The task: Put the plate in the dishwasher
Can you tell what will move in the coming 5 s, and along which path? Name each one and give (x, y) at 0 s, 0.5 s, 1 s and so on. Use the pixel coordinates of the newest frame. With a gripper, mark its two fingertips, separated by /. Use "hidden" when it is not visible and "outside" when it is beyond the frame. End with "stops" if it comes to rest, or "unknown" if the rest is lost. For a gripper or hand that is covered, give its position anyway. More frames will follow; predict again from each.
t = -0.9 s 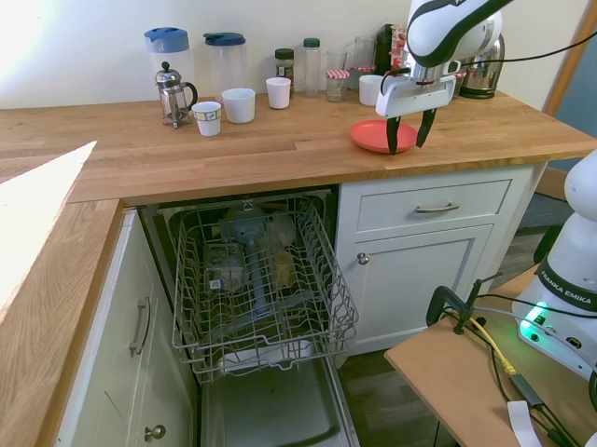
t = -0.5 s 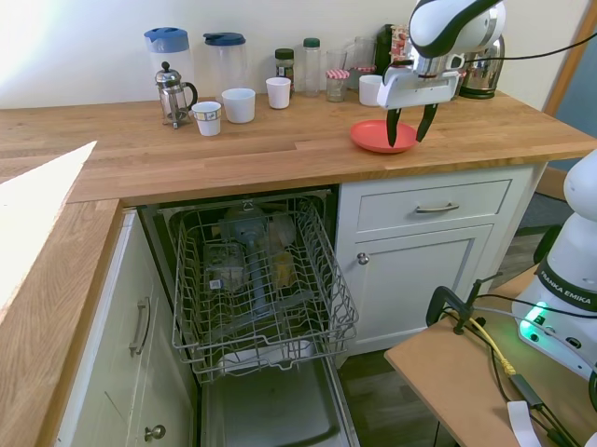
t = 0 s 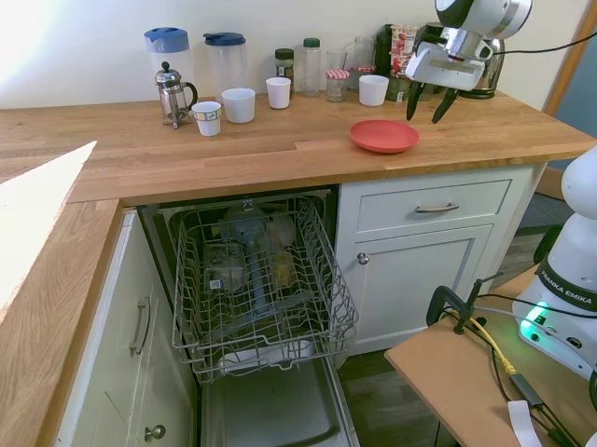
red plate: (384, 136) (384, 136) (382, 136) (379, 137) (374, 138) (370, 135) (306, 129) (268, 162) (244, 209) (222, 253) (239, 267)
gripper: (437, 118)/(412, 116) (425, 129)/(404, 124) (418, 132)/(399, 124) (411, 134)/(399, 129) (405, 135)/(398, 132) (399, 131)/(399, 131) (359, 96)/(358, 95) (269, 144)/(269, 144) (238, 183)/(238, 183) (229, 216)/(229, 216) (246, 231)/(246, 231)

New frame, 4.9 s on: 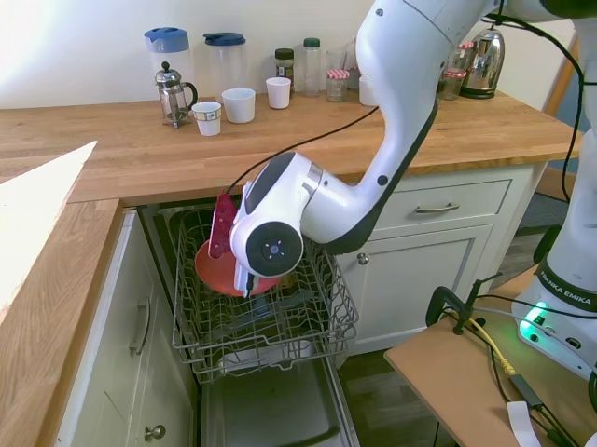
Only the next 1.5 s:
red plate: (239, 264) (237, 280) (234, 287) (232, 294)
gripper: (245, 226)/(245, 227) (242, 254)/(242, 254) (243, 262)/(243, 262) (243, 258)/(242, 260)

